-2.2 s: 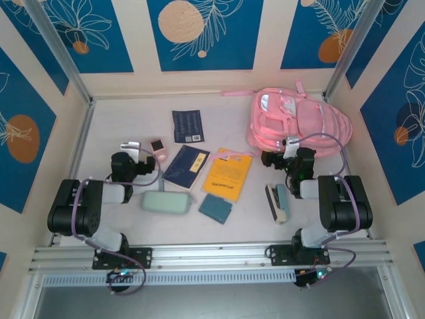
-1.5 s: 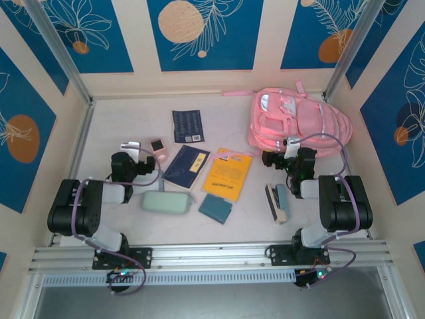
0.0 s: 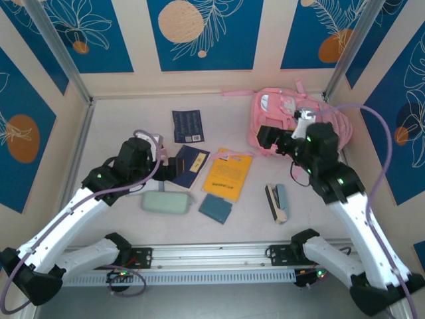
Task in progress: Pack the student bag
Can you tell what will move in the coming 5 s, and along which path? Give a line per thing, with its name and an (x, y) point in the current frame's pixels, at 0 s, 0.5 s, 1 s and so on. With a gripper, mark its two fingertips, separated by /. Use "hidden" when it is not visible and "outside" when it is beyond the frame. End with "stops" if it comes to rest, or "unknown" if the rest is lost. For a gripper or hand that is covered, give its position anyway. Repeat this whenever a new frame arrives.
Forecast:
pink backpack: (297, 124) (297, 124) (297, 123) (294, 121) (287, 118) (264, 127) (256, 139) (256, 142) (257, 141) (258, 141) (244, 145)
robot's left gripper: (155, 161)/(179, 163) (170, 156)/(193, 158) (179, 156)/(200, 160) (180, 158)/(202, 161) (175, 145)/(199, 146) (160, 142)/(184, 143) (167, 153)/(190, 150) (197, 146)/(216, 140) (203, 151)/(214, 147) (208, 148)/(208, 148) (201, 133)/(201, 133)
robot's right gripper: (262, 128)/(287, 130) (291, 141)/(302, 162) (297, 145)/(298, 161) (293, 147)/(293, 147) (278, 126)/(278, 126) (251, 126)/(251, 126) (241, 165)/(241, 165) (238, 161)/(238, 161) (238, 162)/(238, 162) (236, 163)/(236, 163) (236, 147)/(236, 147)

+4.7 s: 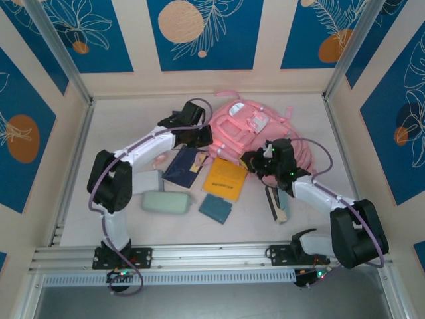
pink backpack: (258, 141) (237, 146) (225, 149) (224, 149) (223, 148) (222, 147) (221, 146) (223, 144) stops
dark blue booklet with barcode: (188, 126) (186, 127) (184, 127) (184, 127) (182, 127) stops
robot's left gripper: (210, 141)/(210, 141) (193, 140)/(193, 140) (180, 159)/(180, 159) (180, 159)/(180, 159) (180, 158)/(180, 158) (179, 156)/(179, 156) (178, 155)/(178, 155) (182, 147)/(182, 147) stops
robot's right gripper: (240, 157)/(240, 157) (230, 149)/(234, 152) (230, 176)/(238, 176) (230, 197)/(236, 197) (224, 191)/(229, 190) (226, 186)/(227, 186) (230, 184)/(231, 184) (234, 178)/(244, 175) (237, 182)/(243, 182) (226, 181)/(232, 181) (225, 176)/(230, 175)

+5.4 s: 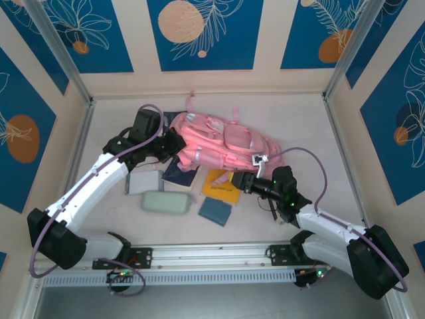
pink backpack: (224, 143) (221, 145) (221, 143) (218, 140) (216, 134) (214, 133) stops
yellow book: (226, 177) (226, 177) (226, 177) (226, 177) (217, 184) (214, 186) stops
teal wallet: (215, 211) (215, 211) (215, 211) (215, 211) (209, 221) (207, 224) stops
robot's left gripper: (184, 145)/(184, 145) (181, 149)/(181, 149) (179, 146)/(179, 146) (178, 135)/(178, 135) (173, 103)/(189, 97) (168, 152)/(179, 142) (185, 154)/(193, 144) (197, 150)/(198, 148) (193, 146)/(193, 146) (189, 139)/(189, 139) (177, 122)/(187, 115)
robot's right gripper: (229, 173)/(232, 173) (233, 178)/(234, 178) (240, 181)/(240, 181) (262, 179)/(262, 179) (219, 169)/(219, 169) (206, 168)/(206, 168) (203, 165)/(203, 165) (204, 168)/(205, 168) (216, 173)/(216, 173) (237, 174)/(237, 174) (202, 166)/(203, 166)

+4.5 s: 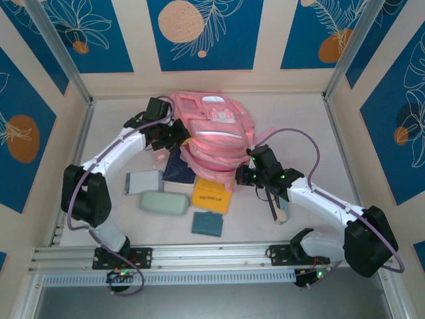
pink backpack: (212, 135) (211, 134) (210, 139) (209, 144) (209, 143) (209, 143) (208, 144) (207, 145) (206, 146) (222, 137) (239, 135)
robot's left gripper: (189, 138)/(189, 138) (176, 123)/(186, 115) (156, 162)/(166, 148) (167, 169)/(173, 157) (174, 165)/(174, 165) (170, 155)/(170, 155) (166, 147)/(166, 147) (164, 142)/(164, 142) (166, 136)/(166, 136) (193, 106)/(193, 106) (214, 109)/(214, 109)
robot's right gripper: (237, 174)/(237, 174) (202, 167)/(202, 167) (185, 178)/(185, 178) (182, 178)/(182, 178) (183, 179)/(183, 179) (195, 181)/(195, 181) (218, 180)/(218, 180) (239, 172)/(240, 172) (243, 165)/(243, 165) (261, 153)/(261, 153) (277, 157)/(282, 161)

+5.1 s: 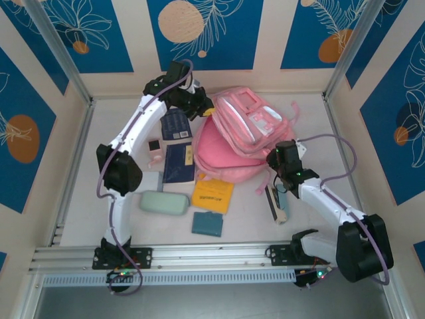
robot's left gripper: (215, 111)/(215, 111) (212, 122)/(216, 119) (179, 136)/(198, 124) (140, 144)/(163, 140) (143, 148)/(163, 145) (151, 149)/(161, 146) (144, 149)/(154, 143) (145, 154)/(154, 148) (147, 154)/(156, 148) stops
robot's right gripper: (274, 154)/(281, 159) (231, 150)/(246, 148) (226, 158)/(240, 154) (226, 159)/(242, 156) (226, 162)/(241, 160) (227, 162)/(239, 160) (214, 151)/(225, 148) (202, 153)/(210, 151) (207, 154)/(208, 153) (204, 153)/(209, 151) (206, 150)/(206, 150)

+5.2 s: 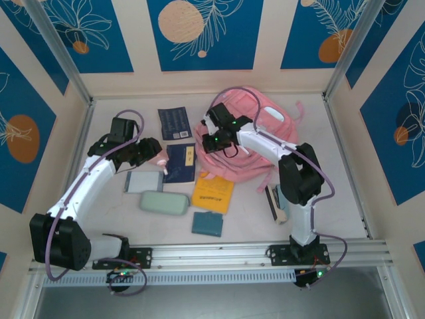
pink backpack: (244, 134) (246, 134) (248, 134) (249, 128) (251, 122) (252, 120) (251, 120) (251, 121) (252, 123) (256, 124) (258, 124)
pink pencil sharpener: (157, 155) (166, 146) (199, 125) (232, 111) hidden (260, 114) hidden hidden hidden hidden hidden
robot's left gripper: (149, 155)/(158, 149) (156, 152)/(164, 146) (193, 123)/(200, 117) (229, 115)/(235, 107) (247, 108)/(258, 91) (236, 116)/(251, 101) (213, 143)/(234, 136) (254, 193)/(275, 192) (264, 199)/(279, 197) (267, 200)/(270, 199) (266, 198)/(269, 198)
robot's right gripper: (206, 147)/(206, 147) (228, 117)/(228, 117) (246, 101)/(246, 101) (251, 88)/(252, 88) (251, 76)/(251, 76) (257, 74)/(257, 74) (252, 76)/(252, 76) (251, 78)/(251, 78) (251, 89)/(251, 89) (256, 91)/(257, 91) (257, 91)/(257, 91)

